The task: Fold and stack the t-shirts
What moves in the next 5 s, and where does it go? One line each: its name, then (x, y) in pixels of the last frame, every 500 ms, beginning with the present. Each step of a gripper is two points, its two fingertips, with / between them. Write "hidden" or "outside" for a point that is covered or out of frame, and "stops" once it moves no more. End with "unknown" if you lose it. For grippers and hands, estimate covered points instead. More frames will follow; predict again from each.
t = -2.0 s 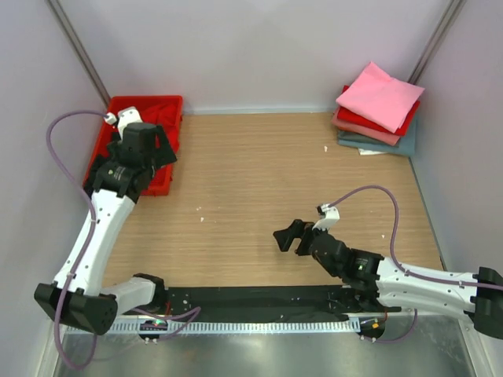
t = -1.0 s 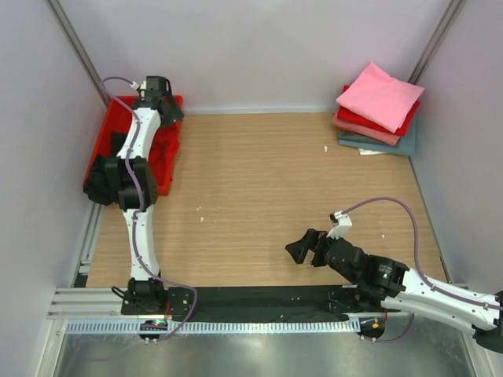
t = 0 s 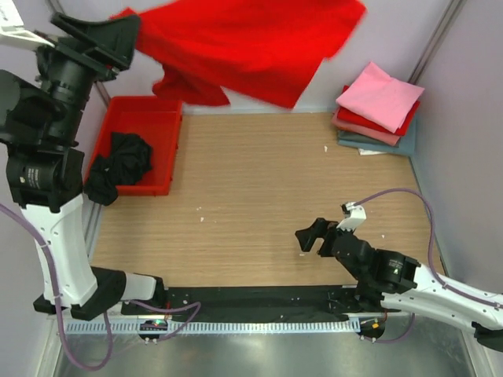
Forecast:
red t-shirt: (244, 46) (216, 250) (211, 254) (221, 244) (246, 230) (250, 226) (250, 226) (250, 226) (250, 226) (251, 221) (261, 209)
robot's left gripper: (123, 31)/(142, 19) (181, 211)/(204, 199) (164, 199)/(189, 190) (162, 212)/(187, 204) (169, 213)/(193, 205) (206, 267)/(231, 266) (204, 295)/(223, 297) (213, 297)/(223, 298) (214, 298)/(214, 298) (220, 271)/(220, 271) (175, 199)/(175, 199)
robot's right gripper: (297, 233)/(321, 234) (318, 214)/(341, 220) (267, 236)/(293, 235) (286, 209)/(286, 209) (308, 190)/(332, 199) (321, 207)/(347, 216) (321, 208)/(347, 217) (321, 209)/(347, 218) (321, 209)/(346, 218) (318, 210)/(343, 219) (315, 225)/(337, 235)

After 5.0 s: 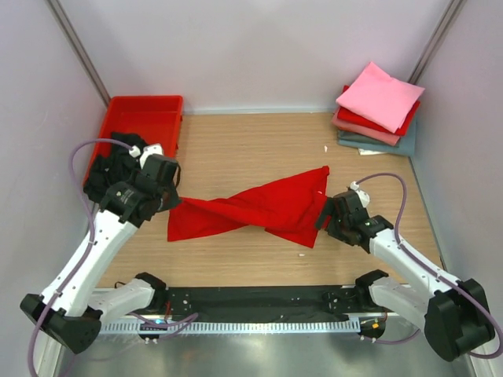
red t-shirt: (261, 209) (261, 209) (261, 206) (267, 217) (268, 217) (268, 217) (267, 217) (267, 217) (267, 217) (269, 217) (271, 205)
robot's left gripper: (175, 199)/(175, 199) (172, 202)/(172, 202) (169, 193)/(169, 193) (169, 192)/(169, 192) (178, 202)/(178, 202) (177, 199)/(177, 199) (176, 200)/(176, 200) (176, 200)/(176, 200) (176, 200)/(176, 200) (176, 199)/(176, 199) (170, 177)/(170, 177)
robot's right gripper: (315, 225)/(337, 235) (321, 223)/(329, 227) (327, 183)/(327, 183) (333, 192)/(334, 193) (318, 188)/(342, 196) (317, 219)/(332, 224) (317, 219)/(328, 223) (319, 217)/(330, 221) (322, 218)/(326, 219) (325, 204)/(325, 204) (337, 172)/(337, 172)

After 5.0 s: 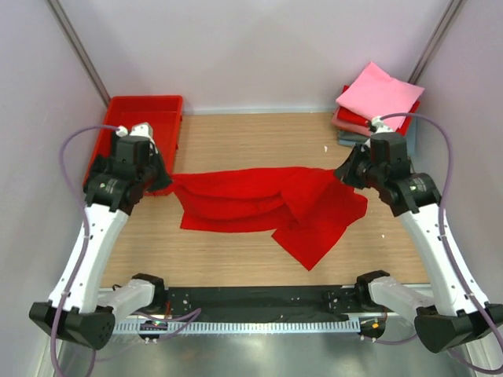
red t-shirt: (271, 204) (275, 204) (274, 218) (273, 218) (273, 218) (273, 218) (267, 204) (293, 208) (302, 235) (269, 215) (263, 192)
robot's left gripper: (170, 177)/(170, 177) (164, 165)/(164, 165) (181, 196)/(181, 196) (180, 195)/(180, 195) (180, 195)/(180, 195) (179, 195)/(179, 195) (169, 169)/(169, 169) (148, 175)/(148, 175) (122, 178)/(122, 178) (187, 127)/(187, 127) (188, 149)/(208, 139)
robot's right gripper: (337, 172)/(337, 172) (344, 170)/(344, 170) (307, 188)/(327, 191) (297, 236)/(310, 237) (296, 236)/(307, 236) (303, 229)/(303, 229) (335, 171)/(335, 171) (438, 161)/(438, 161) outside (310, 79)/(310, 79) (284, 102)/(310, 97)

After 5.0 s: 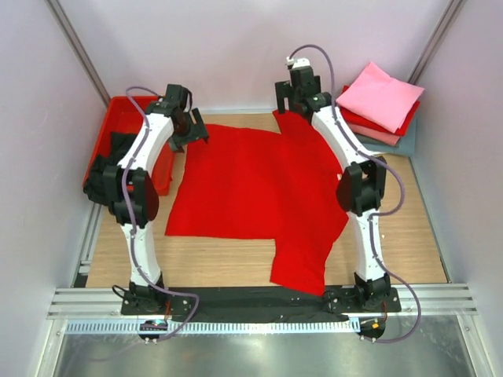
red t-shirt: (263, 192) (266, 186) (266, 186) (266, 186) (266, 186) (266, 186) (266, 186) (266, 186) (266, 186) (269, 185) (271, 182)
robot's left gripper: (188, 151)/(208, 141) (182, 184)/(203, 175) (164, 217)/(179, 203) (157, 218)/(166, 206) (163, 222)/(170, 212) (167, 214)/(168, 211) (168, 212)/(168, 212) (169, 212)/(169, 212) (169, 212)/(169, 212) (184, 216)/(184, 216) (188, 227)/(188, 227)
robot's right gripper: (284, 105)/(309, 100) (298, 127)/(325, 127) (289, 212)/(316, 211) (292, 226)/(319, 225) (299, 227)/(327, 228) (301, 228)/(329, 230) (301, 256)/(329, 258) (299, 282)/(322, 282) (305, 281)/(309, 282) (319, 259)/(319, 259) (330, 240)/(330, 240)

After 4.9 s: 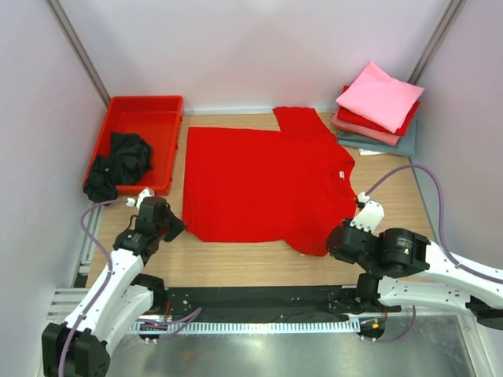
red t-shirt: (271, 183) (270, 176) (270, 173) (270, 170) (270, 168) (270, 168) (270, 168) (270, 168) (270, 168) (270, 168) (275, 174)
robot's left gripper: (186, 224)/(186, 224) (188, 204)/(188, 204) (182, 202)/(182, 202) (182, 194)/(182, 194) (184, 191)/(184, 191) (185, 182)/(185, 182) (176, 184)/(196, 174) (177, 217)/(193, 205) (174, 211)/(188, 201) (182, 204)/(183, 204) (182, 207)/(182, 207)
robot's right gripper: (330, 245)/(330, 245) (330, 210)/(330, 210) (337, 178)/(337, 178) (332, 162)/(332, 162) (330, 157)/(330, 157) (328, 153)/(328, 153) (328, 160)/(350, 162) (337, 190)/(360, 202) (337, 201)/(353, 216) (343, 208)/(347, 211) (357, 211)/(357, 211)

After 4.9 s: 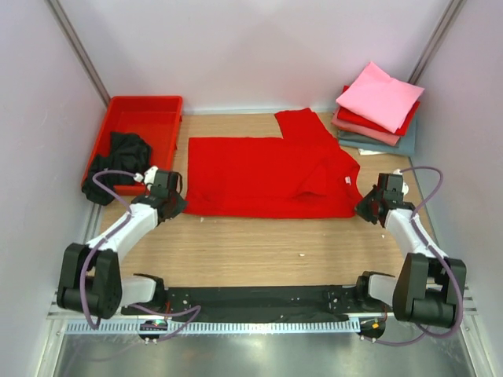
red t-shirt: (274, 172) (280, 187) stops
robot's left gripper: (182, 207)/(182, 207) (181, 229)/(187, 223) (156, 203)/(177, 194) (147, 210)/(169, 202) (138, 216)/(161, 205) stops
robot's right gripper: (357, 211)/(357, 211) (362, 213)/(374, 227) (344, 198)/(360, 214) (330, 207)/(338, 215) (329, 205)/(336, 211) (331, 201)/(339, 207) (331, 203)/(338, 209) (330, 198)/(337, 204) (329, 200)/(336, 205) (329, 199)/(335, 204) (330, 205)/(331, 206)

